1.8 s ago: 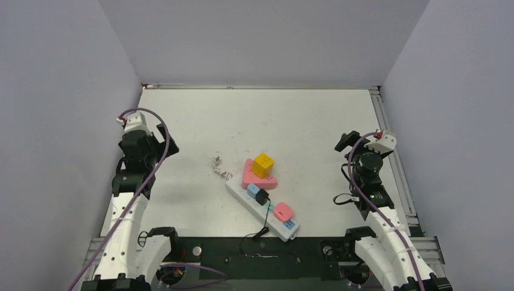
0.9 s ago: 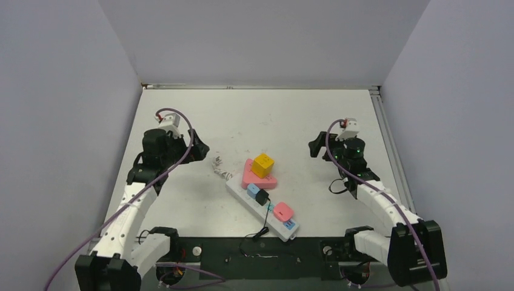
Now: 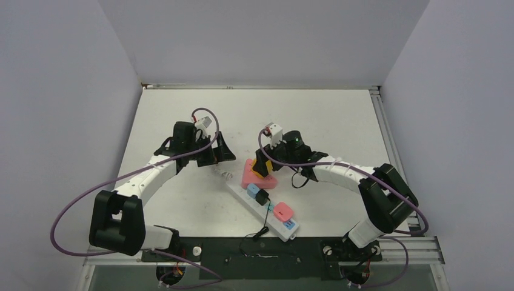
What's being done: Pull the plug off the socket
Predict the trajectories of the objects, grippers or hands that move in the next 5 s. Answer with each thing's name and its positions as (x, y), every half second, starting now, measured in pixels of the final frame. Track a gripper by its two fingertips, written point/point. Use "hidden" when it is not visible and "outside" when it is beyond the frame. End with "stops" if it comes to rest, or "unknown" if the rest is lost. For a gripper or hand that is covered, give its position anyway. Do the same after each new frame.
yellow cube adapter: (263, 166) (262, 166) (269, 164) (273, 162) (276, 161) (278, 161) (280, 160) (281, 161) (281, 162) (286, 165) (287, 165)
pink triangular socket adapter: (258, 176) (258, 176) (263, 174) (267, 172) (270, 172) (271, 171) (273, 170) (274, 171) (275, 172) (279, 174) (280, 175)
white power strip: (263, 207) (263, 207) (263, 207) (263, 205) (264, 204) (264, 203) (265, 203) (266, 203) (266, 204) (271, 208) (276, 210)
small blue plug: (253, 191) (253, 191) (254, 187) (254, 185) (255, 184) (257, 183) (258, 183) (259, 183) (260, 184) (264, 188) (267, 190)
black adapter with cable: (262, 197) (262, 197) (260, 196) (260, 194) (261, 193) (262, 193) (263, 192) (263, 193) (264, 194) (269, 198) (273, 200)
pink square plug: (283, 212) (283, 212) (277, 215) (276, 215) (275, 215) (274, 215) (274, 215) (274, 216) (275, 217) (281, 222) (286, 223)
robot's left gripper: (219, 161)/(235, 157) (221, 164)/(236, 160) (226, 171)/(242, 167) (238, 179)/(253, 174) (237, 180)/(252, 175) (244, 178)/(254, 176) (247, 175)/(256, 174) (247, 175)/(257, 173) (249, 175)/(258, 174) (254, 180)/(263, 180) (254, 181)/(263, 180)
robot's right gripper: (253, 168)/(266, 157) (255, 170)/(263, 164) (264, 167)/(275, 161) (266, 165)/(278, 160) (265, 167)/(277, 162) (267, 165)/(280, 160) (271, 162)/(284, 159) (271, 163)/(284, 159) (271, 164)/(285, 160) (280, 169)/(293, 165) (281, 169)/(294, 165)

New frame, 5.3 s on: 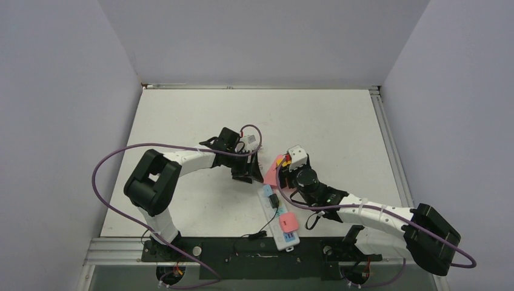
yellow cube adapter: (286, 165) (278, 160) (320, 149) (319, 160) (320, 158) hidden hidden (323, 148) stops
pink triangular socket adapter: (279, 174) (279, 176) (279, 176) (279, 176) (279, 176) (279, 176) (279, 176) (279, 176) (274, 173) (273, 166) (273, 167)
pink square plug: (288, 222) (290, 221) (290, 221) (290, 221) (290, 221) (290, 221) (290, 221) (290, 221) (287, 220) (294, 212) (295, 213)
robot's left gripper: (253, 182)/(262, 181) (252, 183)/(261, 182) (252, 182)/(261, 181) (251, 182)/(261, 181) (251, 182)/(262, 181) (250, 182)/(261, 181) (251, 182)/(261, 181) (250, 182)/(261, 181) (235, 169)/(250, 166) (241, 166)/(252, 162) (243, 171)/(253, 165)
robot's right gripper: (278, 170)/(290, 164) (270, 164)/(283, 158) (309, 148)/(322, 150) (310, 156)/(323, 160) (309, 147)/(328, 153) (290, 149)/(307, 149) (280, 162)/(293, 162) (275, 166)/(282, 168) (276, 163)/(278, 164) (274, 152)/(275, 153) (274, 153)/(275, 154)

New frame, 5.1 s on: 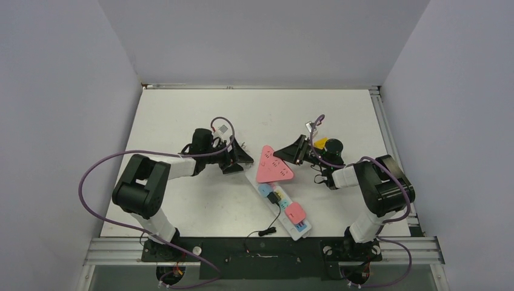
pink triangular socket adapter: (273, 167) (273, 171) (272, 174) (271, 178) (269, 178) (267, 175) (267, 175) (267, 169) (271, 161) (288, 165) (306, 168)
white power strip: (279, 204) (278, 207) (278, 211) (277, 214) (275, 214) (271, 213) (267, 213) (267, 211) (268, 212) (266, 210) (264, 207)
small blue plug: (264, 190) (264, 193) (263, 196) (262, 199) (260, 199) (257, 196) (256, 194) (259, 191) (264, 192) (261, 190) (258, 189)
black adapter with cable: (273, 198) (272, 201) (271, 204) (270, 208) (268, 208) (264, 206) (262, 204) (264, 202) (268, 204) (265, 202) (262, 200)
pink square plug: (295, 213) (293, 217) (292, 221) (290, 225) (288, 226) (281, 225) (278, 225) (279, 224) (284, 225) (281, 223) (278, 220)
robot's left gripper: (245, 168)/(253, 161) (252, 167)/(258, 163) (255, 168)/(256, 167) (254, 170)/(256, 169) (254, 171)/(255, 170) (252, 167)/(254, 166) (252, 165)/(254, 165) (253, 161)/(255, 160) (252, 168)/(254, 167) (249, 165)/(251, 164) (246, 161)/(248, 160)
robot's right gripper: (273, 154)/(274, 155) (272, 157)/(273, 158) (267, 162)/(270, 162) (267, 170)/(270, 169) (264, 171)/(267, 169) (264, 165)/(267, 166) (269, 164)/(271, 167) (269, 161)/(271, 163) (270, 146)/(272, 147) (303, 136)/(306, 138) (310, 157)/(314, 160)

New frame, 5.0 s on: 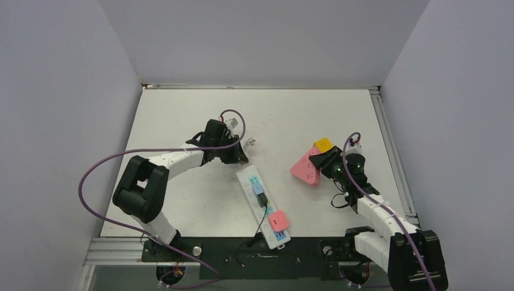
pink triangular socket adapter: (308, 168) (310, 175) (312, 181) (312, 181) (313, 179) (313, 177) (313, 177) (313, 177) (313, 179) (312, 182) (313, 183)
robot's right gripper: (311, 158)/(314, 160) (313, 157)/(321, 164) (316, 156)/(330, 166) (288, 154)/(304, 153) (249, 191)/(267, 181) (248, 193)/(259, 187) (250, 189)/(255, 186) (249, 176)/(254, 173) (273, 159)/(278, 157) (295, 157)/(300, 157) (295, 161)/(303, 161)

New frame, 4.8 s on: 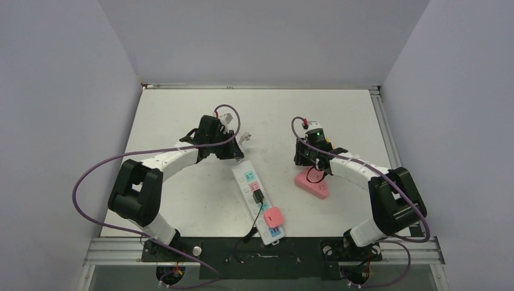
black adapter with cable: (258, 195) (258, 195) (258, 195) (258, 195) (259, 195) (262, 193) (260, 195) (256, 192) (286, 166) (291, 161) (286, 162)
robot's right gripper: (296, 159)/(301, 159) (290, 161)/(308, 160) (268, 167)/(287, 161) (247, 192)/(264, 182) (254, 196)/(259, 193) (256, 189)/(261, 187) (255, 194)/(259, 191) (249, 191)/(254, 188) (283, 150)/(289, 150) (291, 167)/(298, 166) (276, 168)/(295, 164)

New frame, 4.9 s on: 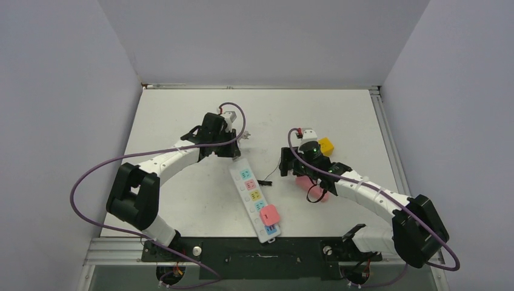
white power strip: (255, 201) (254, 199) (253, 199) (253, 199) (252, 199) (246, 199) (244, 200) (247, 196) (250, 190) (252, 185) (252, 184)
pink square plug: (270, 215) (269, 214) (268, 214) (267, 214) (266, 214) (258, 217) (253, 218) (256, 210) (262, 198) (264, 189) (263, 190)
robot's left gripper: (237, 153)/(239, 153) (237, 152)/(239, 152) (236, 151)/(238, 151) (236, 150)/(238, 150) (236, 149)/(238, 149) (236, 149)/(238, 149) (235, 150)/(237, 150) (234, 150)/(236, 150) (222, 145)/(239, 142) (231, 172)/(244, 165) (242, 175)/(247, 172)
robot's right gripper: (280, 167)/(300, 164) (267, 198)/(280, 192) (261, 213)/(274, 206) (261, 209)/(270, 204) (259, 220)/(271, 214) (254, 219)/(262, 214) (243, 223)/(250, 217) (245, 223)/(249, 220) (259, 204)/(262, 203) (259, 191)/(262, 190) (257, 192)/(259, 191)

